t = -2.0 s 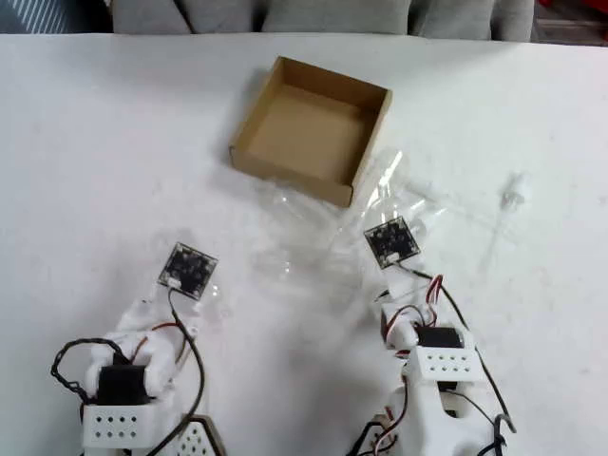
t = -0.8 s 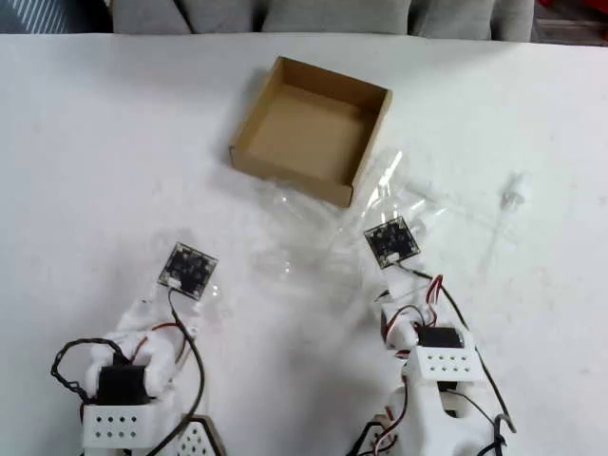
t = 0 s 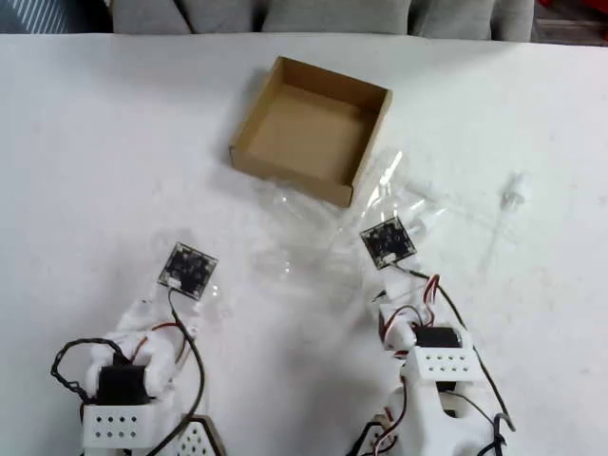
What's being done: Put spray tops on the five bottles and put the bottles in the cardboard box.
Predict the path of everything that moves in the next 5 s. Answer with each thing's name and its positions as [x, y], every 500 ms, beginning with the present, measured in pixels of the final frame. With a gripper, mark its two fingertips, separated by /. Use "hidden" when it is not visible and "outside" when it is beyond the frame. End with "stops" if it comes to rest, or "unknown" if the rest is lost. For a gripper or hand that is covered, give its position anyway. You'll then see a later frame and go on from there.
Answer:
clear plastic bottle: [199, 299] [199, 299] [199, 299] [199, 299] [199, 299] [199, 299] [199, 299] [193, 302] [216, 285] [234, 273] [238, 274]
clear plastic bottle: [309, 269] [309, 269] [309, 269] [309, 269] [309, 269] [309, 269] [309, 269] [309, 269] [314, 270] [331, 274] [332, 287]
white spray top: [195, 334] [195, 334] [195, 334] [195, 334] [195, 334] [195, 334] [184, 328] [157, 331] hidden hidden [158, 337]
left gripper: [171, 320]/[181, 323] [171, 320]/[181, 323] [168, 312]/[178, 315] [169, 293]/[180, 297] [169, 271]/[190, 274] [165, 250]/[205, 253] [154, 259]/[210, 251] [166, 267]/[236, 263] [219, 261]/[257, 269] [218, 249]/[278, 264] [165, 251]/[246, 267]

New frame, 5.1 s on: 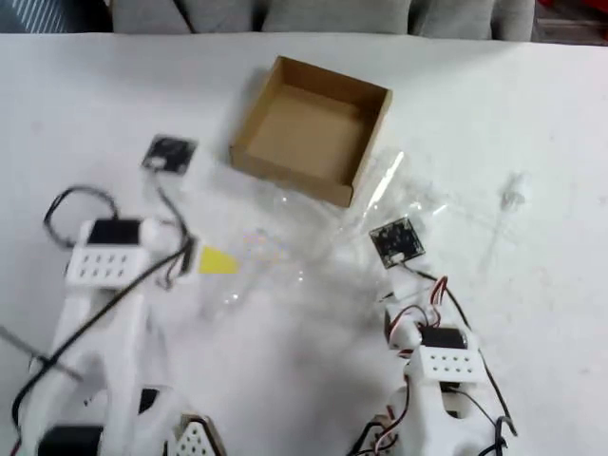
white spray top: [158, 337] [166, 340] [152, 333] [141, 328] hidden [136, 261] [133, 223] [139, 232] [145, 234] stops
left gripper: [152, 253]/[237, 268] [109, 288]/[188, 276] [135, 319]/[179, 321] [139, 300]/[173, 303] [133, 261]/[167, 256] [129, 233]/[162, 228] [125, 201]/[160, 195] [128, 216]/[179, 214] [130, 217]/[183, 215] stops
right gripper: [400, 292]/[409, 289] [400, 292]/[409, 289] [400, 292]/[409, 289] [400, 292]/[409, 289] [400, 292]/[409, 289] [400, 292]/[409, 289] [400, 292]/[409, 289] [402, 296]/[410, 291] [392, 299]/[401, 293] [389, 263]/[399, 259] [386, 171]/[401, 170]

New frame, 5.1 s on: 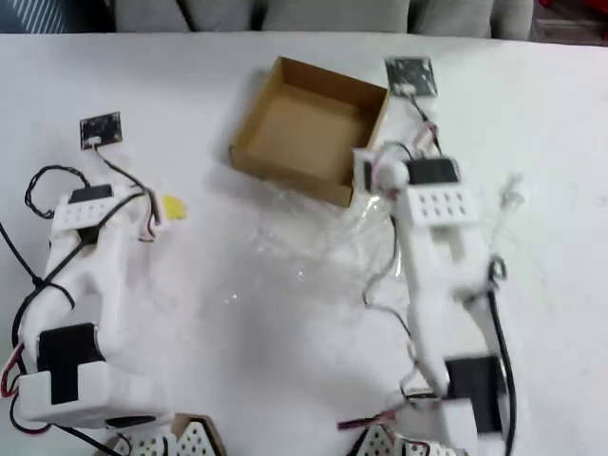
cardboard box: [311, 131] [315, 129] [310, 134] [303, 137] [285, 160] [282, 180] stops
clear plastic bottle: [238, 275] [238, 275] [238, 275] [238, 277] [232, 290] [224, 315] stops
clear plastic bottle: [331, 290] [331, 290] [331, 290] [331, 290] [331, 294] [332, 305] [332, 309] [332, 309] [332, 309] [332, 309] hidden
clear plastic bottle: [306, 215] [306, 215] [306, 215] [304, 220] [297, 245] [292, 266] stops
clear plastic bottle: [373, 196] [373, 196] [373, 196] [374, 196] [379, 196] [384, 195] stops
left gripper: [132, 217]/[186, 215] [132, 215]/[185, 212] [134, 213]/[188, 210] [134, 213]/[188, 210] [136, 213]/[189, 212] [136, 213]/[190, 212] [136, 213]/[190, 212] [136, 213]/[190, 211] [122, 216]/[176, 209] [87, 225]/[140, 207] [62, 229]/[116, 207]
right gripper: [385, 153]/[401, 152] [359, 129]/[376, 129] [374, 122]/[391, 121] [360, 141]/[375, 140] [348, 164]/[359, 159] [345, 183]/[356, 180] [342, 190]/[353, 186] [325, 196]/[342, 186] [287, 243]/[301, 222] [267, 279]/[275, 251] [246, 317]/[245, 273]

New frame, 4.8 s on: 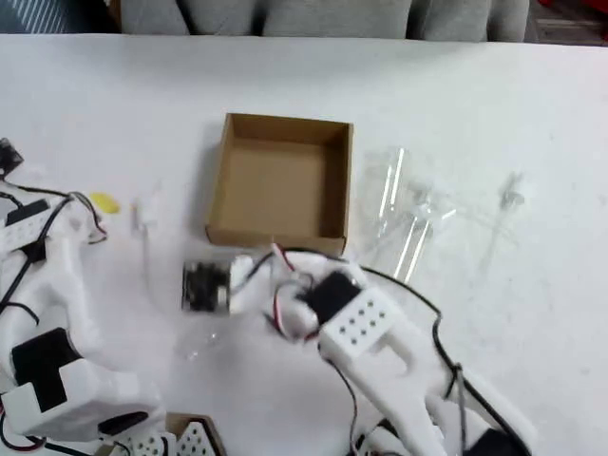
clear plastic bottle: [224, 315] hidden hidden hidden [222, 289] [213, 288] [214, 287] [214, 285] [205, 296] [196, 307] [187, 317]
clear plastic bottle: hidden [332, 309] [332, 309] hidden hidden [336, 301] stops
clear plastic bottle: [292, 270] [292, 270] [292, 270] [292, 270] hidden [302, 269] stops
left gripper: [65, 231]/[119, 209] [58, 227]/[112, 203] [58, 227]/[112, 203] [58, 227]/[112, 203] [63, 225]/[117, 203] [70, 221]/[125, 201] [88, 225]/[146, 210] [114, 247]/[182, 240] [133, 258]/[193, 256] [152, 270]/[203, 273] [171, 281]/[214, 289]
right gripper: [249, 311]/[253, 277] [241, 327]/[235, 266] [232, 331]/[227, 276] [233, 316]/[234, 288] [230, 310]/[248, 289] [222, 316]/[245, 291] [251, 288]/[278, 265] [300, 235]/[345, 218] [298, 236]/[341, 218] [296, 237]/[338, 218] [295, 237]/[334, 219]

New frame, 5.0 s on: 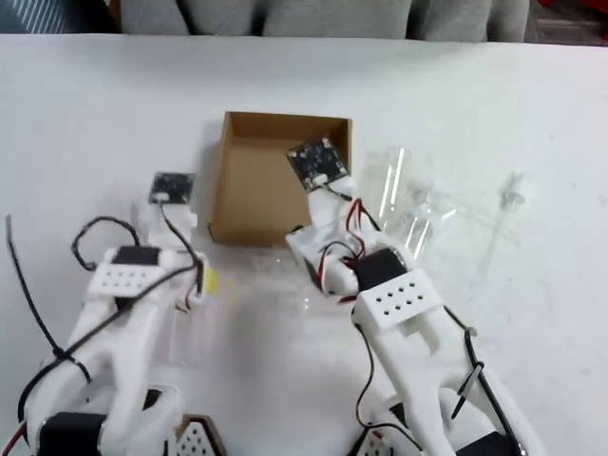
clear plastic bottle: [187, 317] [170, 314] [179, 326] [180, 330] [179, 331] [179, 333] [175, 330] [182, 322] [189, 310] stops
left gripper: [171, 281]/[214, 289] [169, 276]/[204, 285] [161, 276]/[222, 290] [162, 280]/[224, 300] [166, 287]/[223, 311] [169, 293]/[221, 322] [172, 296]/[213, 320] [178, 295]/[217, 312] [185, 280]/[225, 290] [183, 274]/[227, 283] [184, 276]/[229, 286]

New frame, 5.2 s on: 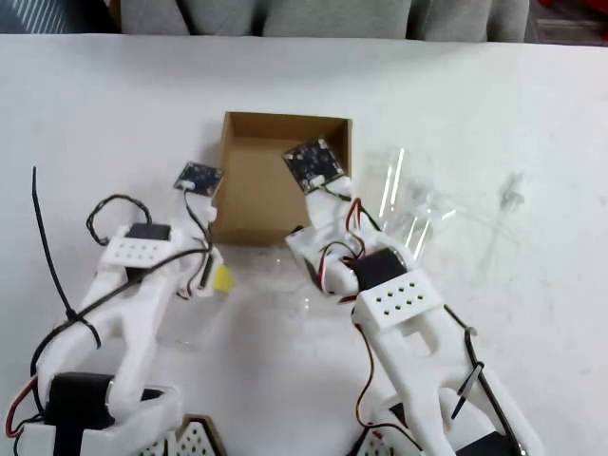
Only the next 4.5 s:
clear plastic bottle: [192, 308] [190, 304] [184, 294] [158, 266] [97, 231] [2, 266] hidden [0, 278] stops
left gripper: [186, 278]/[230, 289] [186, 276]/[227, 287] [179, 270]/[217, 282] [144, 249]/[183, 250] [73, 215]/[105, 198] outside outside outside outside outside
right gripper: [295, 237]/[334, 219] [295, 237]/[334, 218] [295, 236]/[334, 218] [295, 236]/[334, 218] [291, 239]/[331, 220] [273, 255]/[311, 230] [186, 250]/[215, 219] [143, 240]/[171, 209] [130, 239]/[158, 211] [128, 237]/[154, 214]

